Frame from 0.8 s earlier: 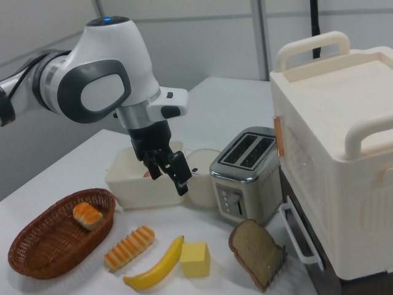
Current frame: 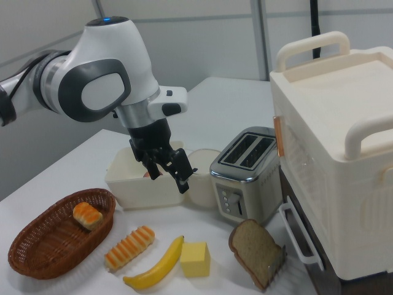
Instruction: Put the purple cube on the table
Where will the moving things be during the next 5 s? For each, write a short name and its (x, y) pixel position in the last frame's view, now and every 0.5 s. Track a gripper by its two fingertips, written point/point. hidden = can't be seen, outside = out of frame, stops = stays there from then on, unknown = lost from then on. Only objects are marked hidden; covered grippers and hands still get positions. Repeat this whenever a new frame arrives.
gripper: (184, 190)/(158, 178) (195, 198)/(168, 184) (240, 271)/(214, 242) outside outside outside outside outside outside outside outside

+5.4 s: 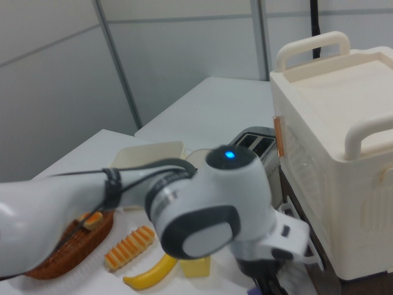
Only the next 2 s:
purple cube: (262, 294) (247, 291) (232, 288) (218, 284) (214, 281)
gripper: outside/(265, 293) (239, 277)/(225, 261) (230, 274)/(216, 258) (235, 274)/(212, 251) (217, 213)/(193, 192)

